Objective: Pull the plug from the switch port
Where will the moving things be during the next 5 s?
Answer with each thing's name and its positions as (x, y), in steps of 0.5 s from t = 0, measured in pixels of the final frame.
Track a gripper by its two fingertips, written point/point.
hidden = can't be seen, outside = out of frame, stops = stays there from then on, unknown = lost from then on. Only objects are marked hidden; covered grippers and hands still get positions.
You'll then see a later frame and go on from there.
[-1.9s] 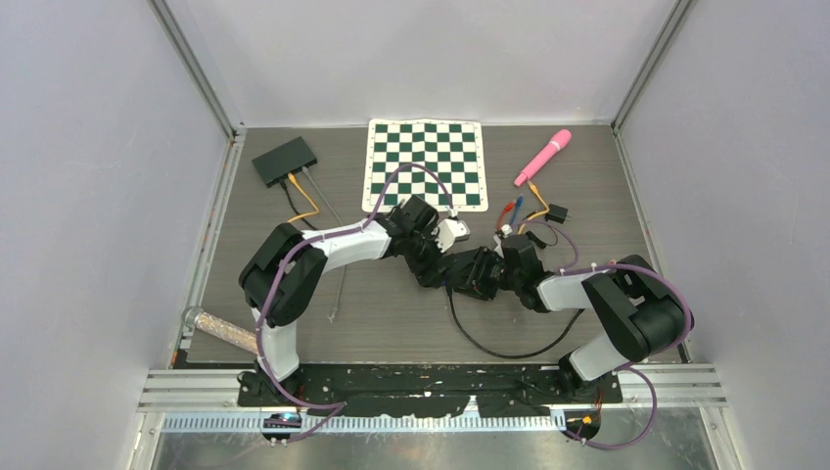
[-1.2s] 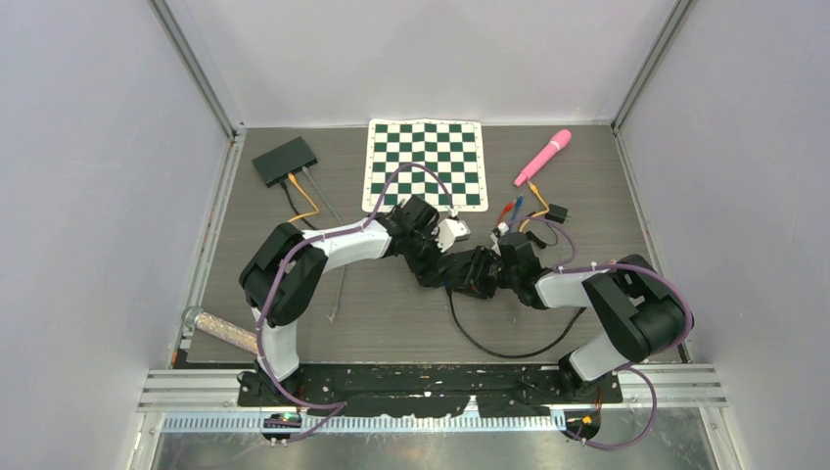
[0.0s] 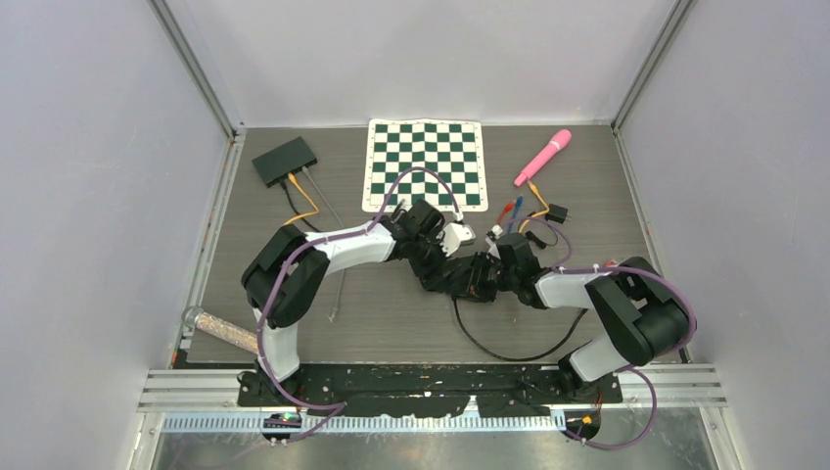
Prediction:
black network cable: (524, 360) (525, 361) (526, 361) (528, 363) (535, 356) (550, 333) (565, 310) (548, 292) (532, 266) (532, 274) (532, 275)
robot's left gripper: (432, 268)/(443, 288) (434, 270)/(445, 290) (436, 272)/(447, 291) (436, 272)/(447, 291) (428, 261)/(440, 281) (424, 267)/(438, 296) (413, 242)/(435, 272) (409, 248)/(432, 276) (405, 253)/(430, 278) (407, 265)/(433, 282) (422, 271)/(444, 281)
robot's right gripper: (448, 293)/(451, 294) (451, 294)/(454, 296) (455, 295)/(458, 297) (455, 296)/(458, 297) (455, 304)/(458, 305) (496, 243)/(500, 244) (573, 193)/(578, 195) (529, 179)/(533, 181) (511, 169)/(527, 180) (497, 185)/(517, 193) (467, 248)/(485, 250)

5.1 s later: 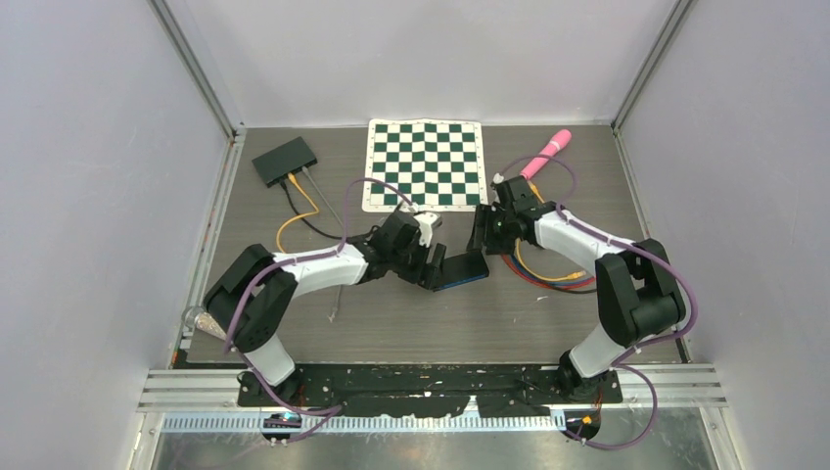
small black switch with blue ports: (459, 270) (465, 269) (480, 275) (489, 278) stops
dark grey network switch: (284, 161) (284, 161) (284, 161) (284, 161) (284, 161) (284, 161) (284, 161) (287, 166) (303, 183) (326, 206) (327, 206)
yellow network cable: (293, 219) (293, 219) (293, 219) (293, 219) (293, 219) (293, 219) (293, 219) (294, 227) (304, 249) (324, 279) (323, 280)
black network cable: (332, 235) (332, 235) (332, 235) (332, 235) (332, 235) (332, 235) (332, 235) (334, 241) (347, 263) (372, 293) (375, 295)
grey network cable: (344, 239) (344, 239) (344, 239) (344, 239) (344, 239) (344, 239) (344, 239) (351, 246) (369, 271) (390, 302) (392, 302)
robot's left gripper: (422, 273)/(443, 282) (436, 276)/(450, 282) (453, 277)/(467, 283) (445, 267)/(469, 280) (337, 218)/(374, 217) (321, 244)/(354, 235) (331, 246)/(346, 240) (344, 250)/(344, 250) (371, 273)/(371, 273) (365, 323)/(390, 324) (310, 257)/(349, 249)
robot's right gripper: (468, 249)/(485, 252) (482, 259)/(491, 261) (503, 271)/(512, 273) (508, 264)/(524, 268) (477, 248)/(496, 250) (462, 252)/(481, 253) (462, 255)/(481, 255) (462, 257)/(481, 257) (461, 259)/(480, 259) (459, 261)/(478, 260) (428, 252)/(446, 250)

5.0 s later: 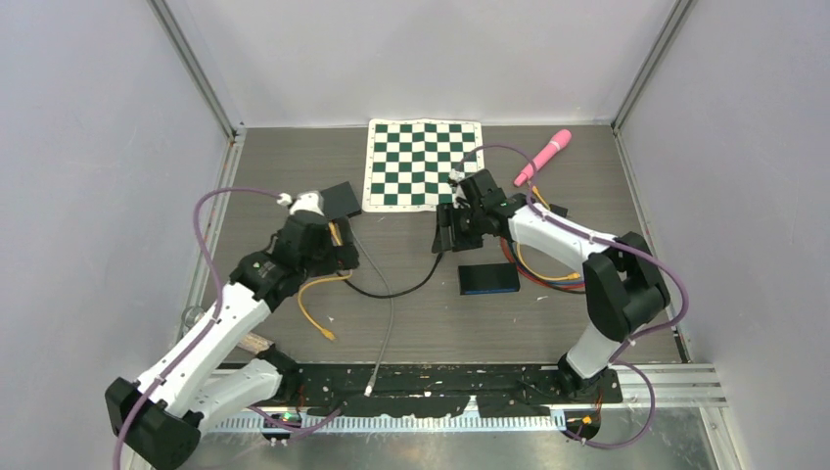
dark grey network switch: (327, 206) (327, 206) (327, 206) (327, 206) (327, 206) (327, 206) (336, 220) (352, 245) (359, 256) stops
yellow network cable: (323, 280) (323, 280) (323, 280) (325, 285) (326, 285) (326, 285) (333, 297) (345, 320) (351, 336) stops
black network cable: (375, 295) (375, 295) (375, 295) (370, 316) (369, 319) (375, 310) (384, 320) (396, 345) (403, 360) stops
grey network cable: (392, 302) (392, 302) (392, 302) (392, 302) (392, 302) (392, 302) (402, 318) (421, 347) (430, 365) stops
robot's left gripper: (319, 260)/(358, 253) (278, 268)/(312, 250) (295, 286)/(325, 268) (311, 292)/(335, 277) (302, 291)/(331, 274) (292, 290)/(323, 273) (291, 291)/(322, 274) (291, 290)/(322, 273) (293, 270)/(326, 258) (322, 236)/(356, 247) (335, 230)/(361, 255)
robot's right gripper: (433, 251)/(451, 250) (398, 249)/(416, 246) (397, 285)/(413, 279) (398, 345)/(409, 334) (391, 286)/(405, 276) (351, 244)/(366, 239) (359, 252)/(362, 251) (390, 293)/(391, 293) (398, 307)/(409, 301) (404, 268)/(418, 265) (400, 271)/(412, 272)

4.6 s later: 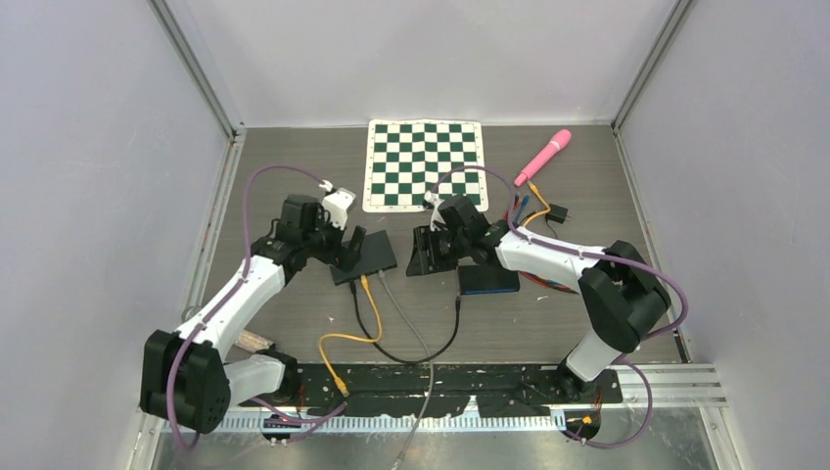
robot's left gripper: (329, 239)/(360, 256) (338, 231)/(362, 257) (346, 245)/(365, 273) (352, 248)/(370, 275) (356, 248)/(372, 274) (358, 250)/(371, 272) (361, 251)/(372, 273) (350, 241)/(370, 271) (318, 232)/(352, 245) (336, 243)/(360, 267) (336, 246)/(354, 274)
robot's right gripper: (407, 274)/(422, 272) (395, 270)/(406, 273) (385, 265)/(393, 271) (381, 271)/(388, 275) stops

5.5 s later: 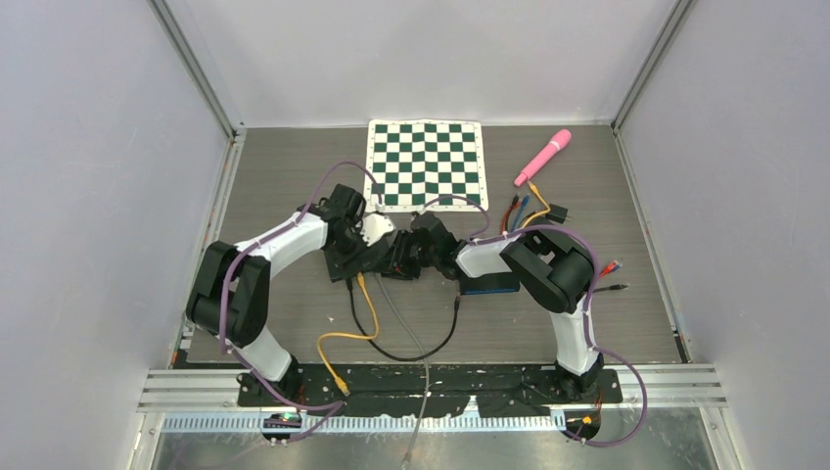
grey network cable: (427, 365) (425, 365) (424, 365) (422, 368) (423, 379) (423, 357) (428, 327) (438, 310) (442, 301) stops
robot's left gripper: (340, 251)/(354, 275) (343, 253)/(354, 274) (343, 253)/(354, 274) (345, 253)/(357, 273) (350, 253)/(364, 273) (337, 238)/(361, 264) (310, 216)/(348, 232) (305, 221)/(344, 232) (309, 226)/(347, 238) (303, 233)/(342, 241) (307, 238)/(343, 248)
robot's right gripper: (375, 269)/(382, 273) (373, 270)/(378, 273) (373, 272)/(375, 273) (377, 274)/(379, 275) (380, 286)/(382, 287) (396, 260)/(398, 261) (437, 204)/(440, 204) (423, 186)/(425, 186) (417, 199)/(435, 195) (408, 221)/(425, 221) (372, 273)/(385, 278)

